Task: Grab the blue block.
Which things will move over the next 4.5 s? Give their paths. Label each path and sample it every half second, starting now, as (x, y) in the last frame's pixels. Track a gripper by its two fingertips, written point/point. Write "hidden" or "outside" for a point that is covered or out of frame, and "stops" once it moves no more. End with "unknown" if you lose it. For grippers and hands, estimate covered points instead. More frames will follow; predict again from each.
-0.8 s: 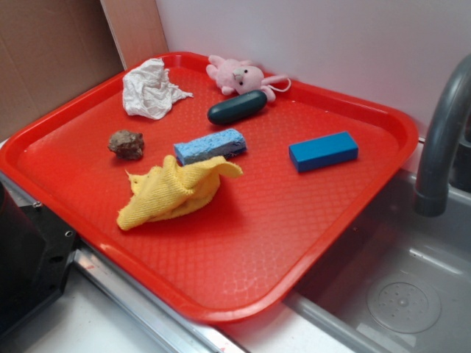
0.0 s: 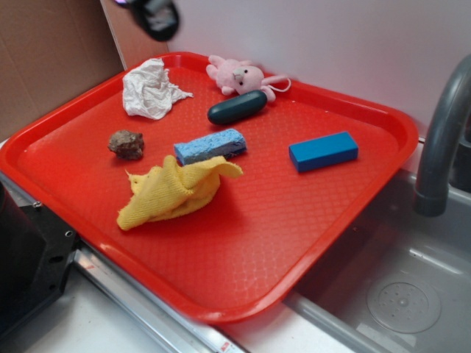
blue rectangular block: (323, 152) (323, 152) (323, 152) (323, 152) (323, 152) (337, 143) (319, 129) (254, 107) (188, 85) (124, 68)
robot's right gripper: (143, 11)/(170, 35) (272, 76)/(299, 105) (272, 157)/(296, 196) (254, 176)/(274, 218) (253, 171)/(275, 212) (295, 137)/(321, 170) (342, 147)/(367, 181) (334, 156)/(350, 176) (211, 117)/(230, 130) (94, 89)/(122, 91)

